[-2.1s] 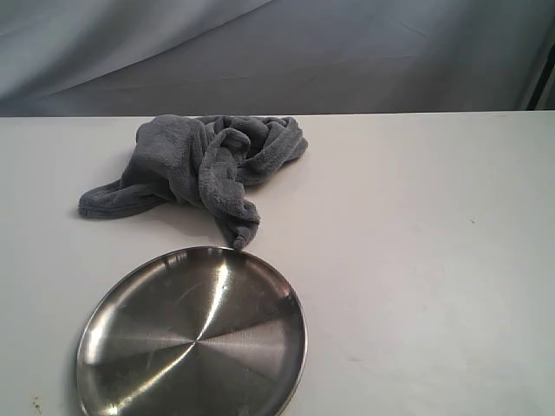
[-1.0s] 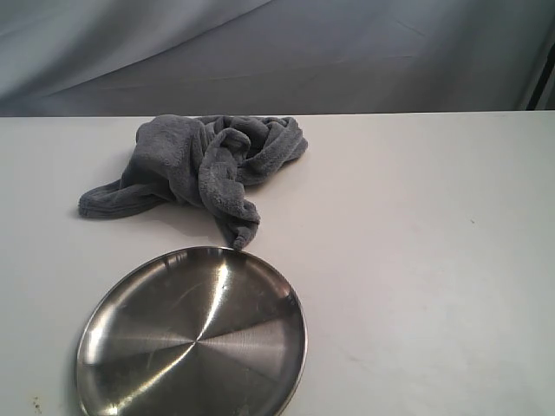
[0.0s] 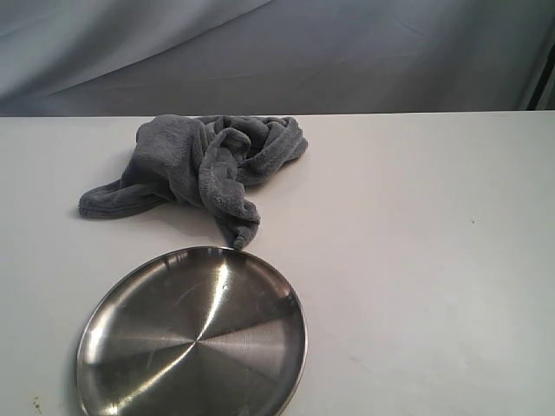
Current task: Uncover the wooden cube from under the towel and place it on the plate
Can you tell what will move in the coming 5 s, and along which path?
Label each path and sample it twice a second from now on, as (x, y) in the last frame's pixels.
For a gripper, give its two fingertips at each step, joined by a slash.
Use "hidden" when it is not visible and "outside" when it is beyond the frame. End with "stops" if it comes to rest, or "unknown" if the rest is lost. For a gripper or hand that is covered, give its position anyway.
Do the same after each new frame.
robot's right gripper: outside outside outside outside outside outside outside (189, 104)/(189, 104) (177, 133)/(177, 133) (177, 92)/(177, 92) (160, 148)/(160, 148)

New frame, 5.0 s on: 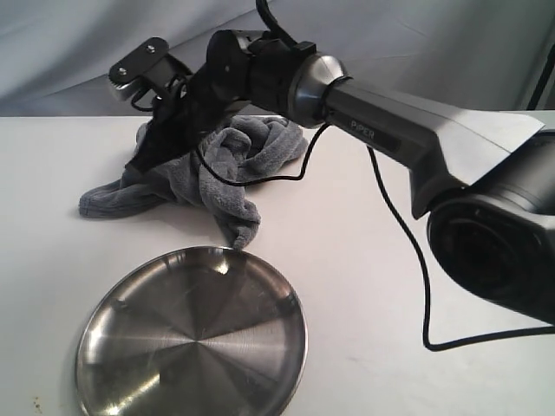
gray towel: (201, 169) (201, 169) (201, 169) (201, 169) (201, 169) (201, 169) (200, 170) (205, 176) (208, 174) (199, 149) (198, 112)
robot's right gripper: (160, 148)/(160, 148) (129, 100)/(129, 100) (142, 121)/(172, 95) (137, 140)/(186, 96) (137, 139)/(187, 95) (150, 172)/(198, 131) (175, 200)/(217, 156) (198, 183)/(203, 178) (188, 142)/(193, 137) (161, 108)/(167, 104) (151, 26)/(158, 21)

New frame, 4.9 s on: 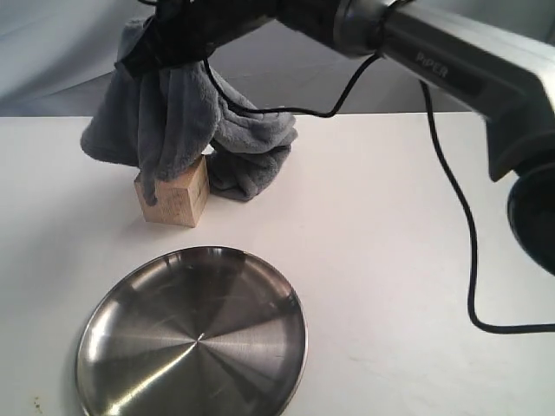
gray towel: (193, 116) (222, 94) (288, 83) (354, 84) (357, 140) (344, 184) (339, 199) stops
robot's right gripper: (149, 48)/(155, 43) (209, 1)/outside (291, 2)/outside outside (357, 40)/(362, 34) (337, 155)/(341, 151) (333, 201)/(344, 189) (327, 197)/(360, 158) (325, 145)/(364, 101) (299, 150)/(340, 114) (200, 93)/(246, 87)

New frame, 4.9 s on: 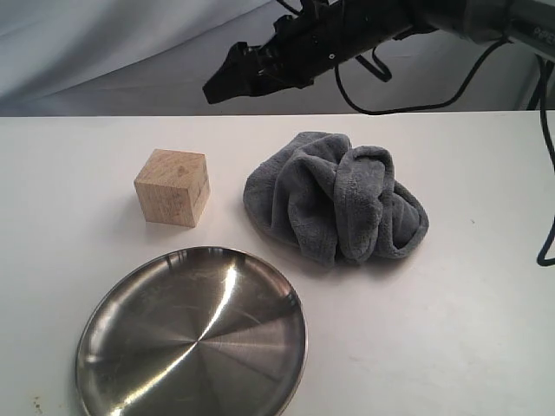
wooden cube: (173, 188) (173, 188) (173, 188) (173, 188) (173, 188) (173, 187) (173, 187) (173, 184) (166, 186) (153, 190) (160, 176)
robot's right gripper: (211, 99)/(257, 89) (178, 100)/(210, 83) (158, 104)/(158, 104) (142, 119)/(159, 84) (152, 172)/(184, 115) (159, 178)/(189, 122) (158, 193)/(191, 141) (160, 189)/(195, 138) (164, 208)/(198, 158) (144, 214)/(175, 167) (137, 190)/(170, 148)

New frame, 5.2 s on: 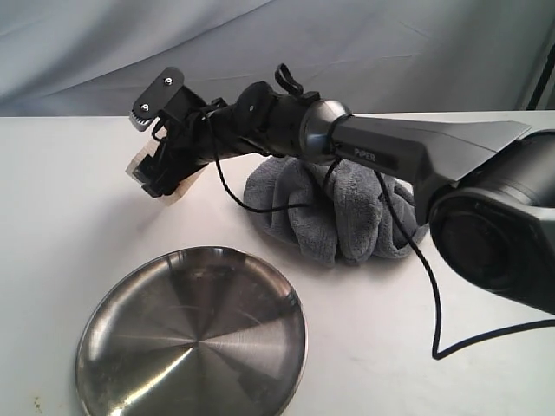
wooden cube: (168, 165) (175, 169) (158, 159) (175, 219) (191, 274) (197, 293) (195, 294) (191, 296) stops
robot's right gripper: (142, 174)/(175, 134) (148, 177)/(181, 139) (128, 173)/(155, 127) (171, 237)/(178, 187) (173, 303)/(175, 248) (179, 314)/(183, 261) (177, 313)/(185, 261) (161, 322)/(172, 259) (150, 265)/(164, 195) (156, 120)/(176, 77) outside

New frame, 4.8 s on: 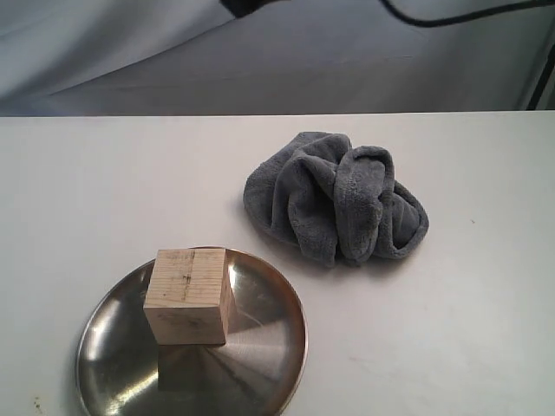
robot's right gripper: (225, 4)/outside outside outside stops

